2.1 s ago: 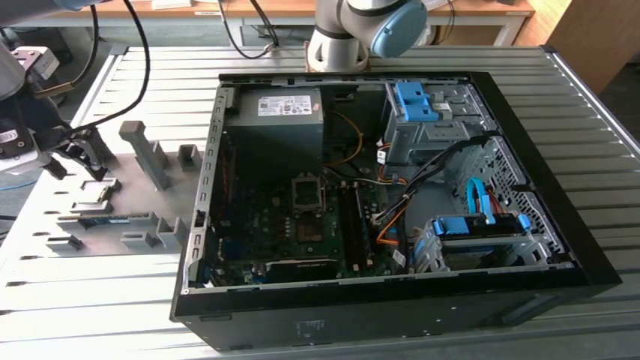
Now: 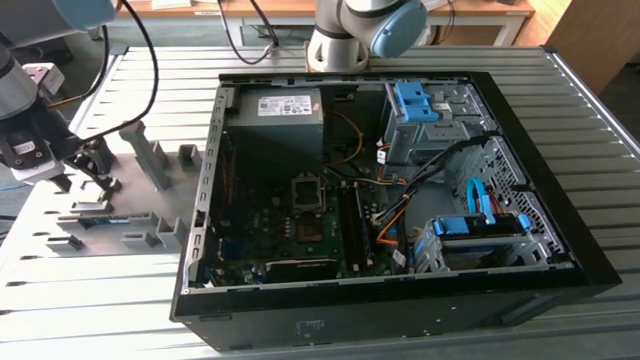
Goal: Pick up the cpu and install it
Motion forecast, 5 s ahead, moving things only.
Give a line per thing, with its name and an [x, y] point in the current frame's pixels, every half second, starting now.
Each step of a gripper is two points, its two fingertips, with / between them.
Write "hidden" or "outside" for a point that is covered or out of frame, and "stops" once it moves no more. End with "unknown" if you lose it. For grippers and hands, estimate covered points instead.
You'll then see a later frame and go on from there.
gripper: [108, 188]/[73, 190] [110, 191]/[76, 194] [112, 194]/[78, 196] [113, 196]/[79, 198] [114, 196]/[80, 198] [114, 197]/[80, 199] [114, 197]/[80, 199] [111, 198]/[85, 199] stops

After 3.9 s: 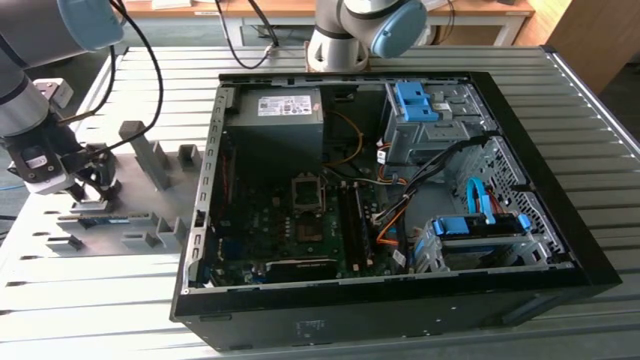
square silver CPU: [94, 194] [94, 194] [93, 193] [89, 189] [85, 184] [82, 180] [77, 176] [70, 169] [64, 161] [56, 153] [46, 143]
gripper: [110, 198]/[87, 200] [110, 198]/[87, 200] [109, 198]/[86, 200] [106, 194]/[82, 196] [102, 190]/[78, 192] [98, 186]/[74, 187] [93, 180]/[69, 182] [89, 175]/[63, 176] [82, 168]/[56, 169] [75, 159]/[48, 161] [67, 150]/[39, 152]

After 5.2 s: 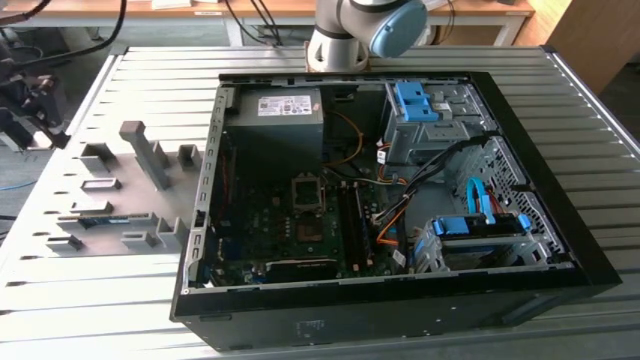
square silver CPU: [42, 139] [32, 129] [24, 120] [15, 111] [7, 102] [5, 100] [5, 100] [13, 100] [28, 99] [38, 99] [44, 99]
gripper: [64, 147]/[36, 148] [56, 137]/[26, 139] [48, 128]/[17, 130] [39, 118]/[8, 120] [32, 110]/outside [31, 109]/outside [31, 109]/outside [39, 109]/[7, 111] [54, 108]/[22, 110] [63, 108]/[31, 110] [68, 108]/[37, 110]

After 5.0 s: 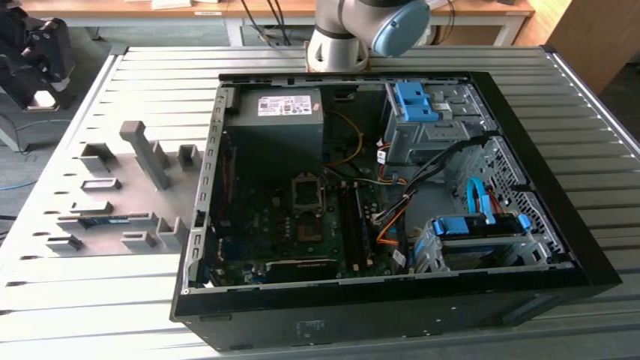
square silver CPU: [44, 99] [51, 99] [58, 99] [66, 99] [75, 98] [83, 98] [92, 98] [100, 98] [108, 98] [116, 98] [125, 98]
gripper: [68, 108]/[37, 110] [75, 108]/[43, 109] [81, 108]/[49, 109] [90, 107]/[58, 109] [98, 107]/[67, 109] [106, 107]/[75, 108] [114, 107]/[82, 108] [122, 106]/[91, 108] [130, 106]/[99, 108] [138, 106]/[106, 107] [146, 106]/[114, 107]

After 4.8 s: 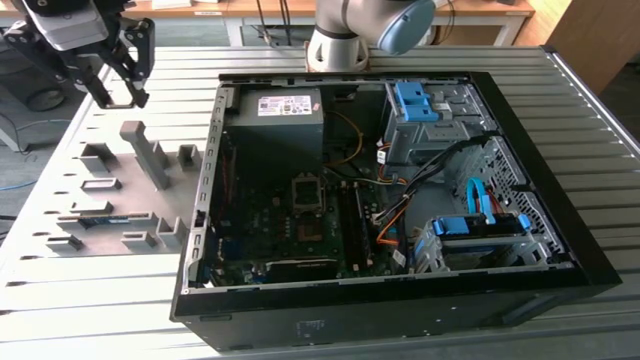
square silver CPU: [121, 98] [130, 98] [140, 97] [149, 97] [155, 97] [164, 97] [173, 97] [181, 97] [190, 97] [198, 97] [209, 96]
gripper: [142, 106]/[111, 107] [150, 105]/[119, 107] [159, 105]/[128, 107] [167, 105]/[136, 107] [175, 105]/[144, 106] [183, 104]/[152, 106] [192, 104]/[161, 106] [200, 104]/[169, 106] [209, 104]/[178, 105] [217, 103]/[187, 105] [226, 103]/[196, 105]

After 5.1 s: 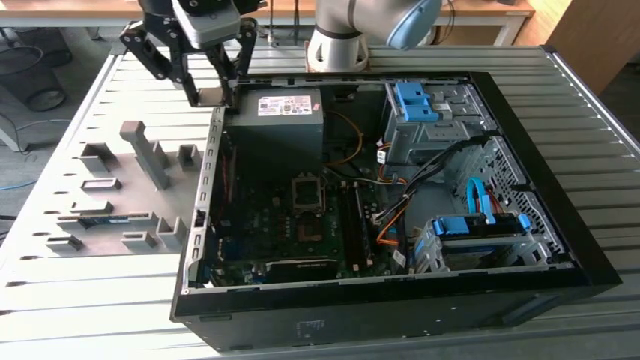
square silver CPU: [211, 96] [223, 96] [236, 96] [248, 96] [258, 96] [267, 96] [275, 95] [284, 95] [291, 95] [297, 95] [303, 95]
gripper: [228, 103]/[197, 105] [238, 103]/[208, 104] [252, 103]/[222, 104] [265, 102]/[235, 104] [275, 102]/[246, 104] [284, 102]/[254, 103] [292, 102]/[262, 103] [299, 102]/[269, 103] [306, 102]/[276, 103] [312, 101]/[283, 103] [320, 101]/[290, 103]

